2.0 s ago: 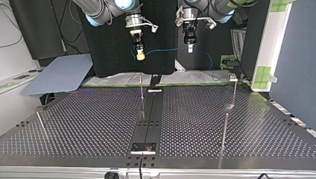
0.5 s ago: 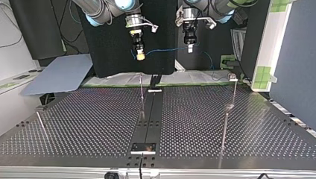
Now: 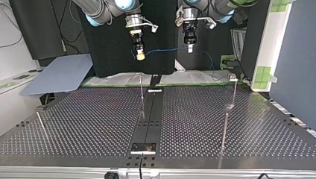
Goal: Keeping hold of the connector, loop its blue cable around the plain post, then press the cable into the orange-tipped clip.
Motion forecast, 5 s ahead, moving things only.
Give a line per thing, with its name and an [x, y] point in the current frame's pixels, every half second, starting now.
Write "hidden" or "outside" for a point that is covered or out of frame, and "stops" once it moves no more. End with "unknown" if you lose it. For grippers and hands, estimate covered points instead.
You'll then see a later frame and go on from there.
blue cable with connector: [177, 49] [177, 49] [178, 45] [178, 44] [178, 44] [179, 46] [181, 49] [183, 61] [186, 72] [187, 86] [196, 100]
robot's left gripper: [190, 52] [190, 52] [191, 49] [191, 48] [191, 48] [191, 46] [192, 52] [197, 64] [208, 73] [226, 85] [264, 104]
robot's right gripper: [141, 57] [141, 57] [144, 52] [144, 47] [144, 47] [146, 48] [148, 59] [147, 74] [142, 88] [129, 103] [129, 110]

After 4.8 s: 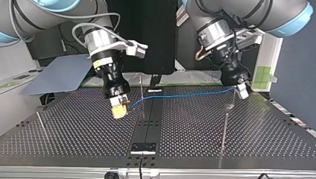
blue cable with connector: [189, 95] [207, 108] [208, 114] [209, 119] [207, 122] [205, 121] [203, 120] [202, 116] [200, 114] [199, 112] [198, 111]
robot's left gripper: [244, 96] [271, 121] [273, 146] [277, 151] [260, 135] [237, 129] [232, 130] [235, 127] stops
robot's right gripper: [123, 111] [132, 109] [132, 115] [141, 117] [142, 116] [148, 109] [153, 97] [153, 90] [153, 77] [150, 67] [147, 62]

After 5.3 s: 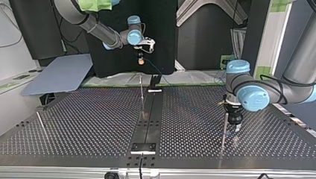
blue cable with connector: [197, 110] [195, 107] [193, 106] [192, 106] [191, 105] [190, 105] [192, 104] [194, 104] [196, 104] [198, 104] [198, 105]
robot's left gripper: [234, 127] [234, 127] [234, 127] [234, 127] [234, 127] [234, 127] [234, 127] [232, 124] [232, 124] [236, 123] [237, 115]
robot's right gripper: [142, 61] [140, 53] [133, 51] [129, 56] [127, 58] [120, 63] [119, 66] [121, 64] [122, 64] [125, 62] [125, 62]

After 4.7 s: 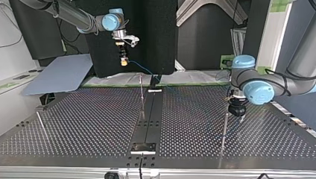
robot's left gripper: [237, 119] [239, 115] [242, 112] [237, 106] [234, 103] [243, 104] [254, 109] [238, 111] [221, 110] [227, 108] [240, 104]

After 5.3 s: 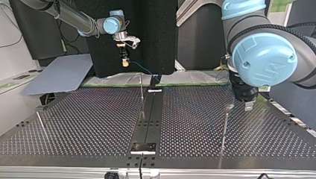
robot's left gripper: [246, 103] [242, 104] [217, 106] [200, 107] [195, 107] [200, 108] [209, 115] [207, 115] [202, 110] [195, 105] [186, 99]

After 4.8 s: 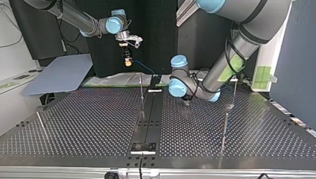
robot's left gripper: [189, 102] [181, 94] [174, 84] [166, 75] [160, 73] [155, 76] [149, 75] [150, 74] [154, 73] [154, 75] [152, 77]

